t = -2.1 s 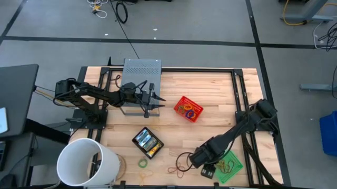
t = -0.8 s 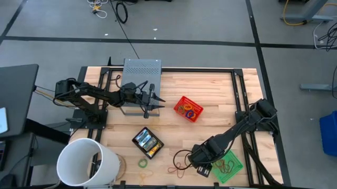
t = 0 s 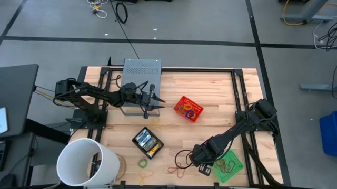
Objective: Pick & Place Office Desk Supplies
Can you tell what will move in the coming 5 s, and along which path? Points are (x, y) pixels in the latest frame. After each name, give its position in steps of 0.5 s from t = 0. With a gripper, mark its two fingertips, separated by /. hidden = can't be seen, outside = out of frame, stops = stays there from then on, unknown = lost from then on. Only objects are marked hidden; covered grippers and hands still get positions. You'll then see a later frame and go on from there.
red rubber band: (177, 170) (177, 170) (177, 170) (177, 170) (177, 170) (177, 170) (177, 170) (177, 170) (177, 170) (177, 170) (184, 169)
robot's left gripper: (166, 102)/(165, 107) (166, 102)/(165, 107) (166, 103)/(165, 107) (166, 103)/(165, 108) (166, 103)/(165, 108) (165, 106)/(164, 111) (163, 112)/(161, 117) stops
robot's right gripper: (208, 163)/(209, 163) (206, 163)/(206, 163) (219, 168)/(219, 168) (223, 168)/(223, 168) (212, 168)/(215, 160) (189, 159)/(189, 151) (180, 157)/(177, 150) (178, 168)/(174, 161) (180, 171)/(176, 164) (177, 166)/(177, 166) (188, 159)/(188, 159)

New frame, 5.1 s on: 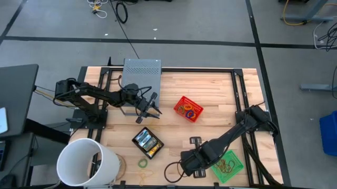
red rubber band: (185, 169) hidden hidden hidden hidden hidden hidden hidden (225, 165) stops
robot's left gripper: (162, 114)/(160, 118) (162, 114)/(160, 119) (162, 114)/(160, 119) (162, 114)/(160, 119) (162, 114)/(160, 119) (162, 114)/(160, 119) (162, 114)/(160, 119) (162, 114)/(160, 119) (162, 114)/(160, 118) (161, 116)/(159, 120) (164, 125)/(161, 129)
robot's right gripper: (192, 158)/(192, 158) (218, 165)/(218, 165) (221, 170)/(222, 169) (218, 170)/(221, 162) (218, 167)/(221, 159) (233, 170)/(239, 163) (228, 167)/(233, 160) (231, 172)/(236, 164) (229, 169)/(233, 164) (201, 160)/(203, 154) (193, 149)/(194, 143)

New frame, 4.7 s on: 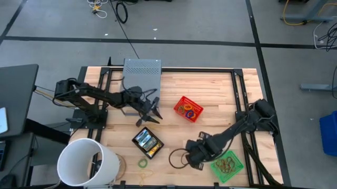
black tray of batteries: (148, 143) (148, 143) (148, 143) (148, 143) (148, 143) (146, 143) (150, 139) (153, 135) (157, 131) stops
robot's left gripper: (162, 119)/(160, 123) (160, 134)/(157, 138) (152, 149)/(148, 153) (146, 157)/(143, 160) (145, 163)/(143, 166) (141, 166)/(138, 169) (146, 156)/(144, 158) (157, 146)/(155, 148) (151, 156)/(146, 159) (149, 160)/(144, 164) (149, 159)/(147, 161)
robot's right gripper: (195, 155)/(196, 148) (197, 148)/(197, 141) (200, 143)/(200, 137) (203, 143)/(202, 136) (205, 142)/(204, 136) stops

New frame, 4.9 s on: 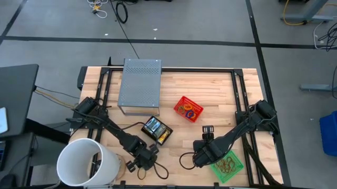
green hair tie: hidden hidden (169, 160) (176, 142) (183, 123) (187, 112) stops
robot's left gripper: (149, 159)/(145, 162) (155, 156)/(155, 157) (169, 157)/(169, 157) (182, 134)/(182, 134) (187, 109)/(187, 109) (187, 106)/(186, 111) (187, 115)/(185, 122) (173, 147)/(168, 152) (156, 164)/(151, 170) (153, 166)/(148, 172) (150, 168)/(146, 174)
robot's right gripper: (206, 143)/(206, 137) (205, 144)/(205, 138) (206, 146)/(206, 140) (206, 152)/(205, 146) (205, 153)/(204, 147) (205, 153)/(204, 147) (205, 153)/(204, 147) stops

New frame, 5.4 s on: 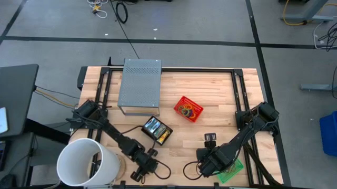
robot's left gripper: (152, 168)/(149, 172) (155, 164)/(153, 167) (160, 153)/(160, 153) (161, 153)/(161, 154) (157, 163)/(153, 169) (158, 160)/(156, 164) (161, 157)/(161, 157) (167, 153)/(167, 153) (168, 150)/(166, 154) (168, 145)/(165, 152) (169, 148)/(169, 148)
robot's right gripper: (207, 152)/(206, 146) (207, 152)/(206, 146) (207, 152)/(206, 146) (207, 153)/(207, 146) (207, 153)/(207, 146) (207, 152)/(207, 146) (207, 153)/(206, 146) (192, 164)/(190, 157) (189, 162)/(188, 152) stops

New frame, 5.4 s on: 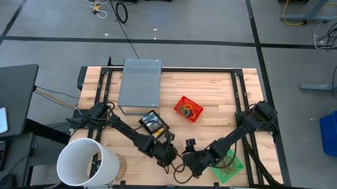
robot's left gripper: (175, 148)/(175, 148) (178, 149)/(178, 149) (178, 149)/(178, 149) (180, 150)/(180, 151) (183, 151)/(182, 153) (192, 152)/(192, 154) (194, 150)/(193, 152) (195, 150)/(194, 152) (197, 151)/(196, 153) (196, 136)/(195, 138) (174, 115)/(174, 117)
robot's right gripper: (183, 162)/(182, 154) (179, 153)/(179, 145) (178, 151)/(178, 147) (181, 152)/(181, 152) (195, 151)/(195, 151) (223, 161)/(223, 161) (231, 167)/(231, 167) (231, 168)/(231, 165) (229, 172)/(229, 162) (227, 172)/(228, 163) (227, 169)/(228, 160)

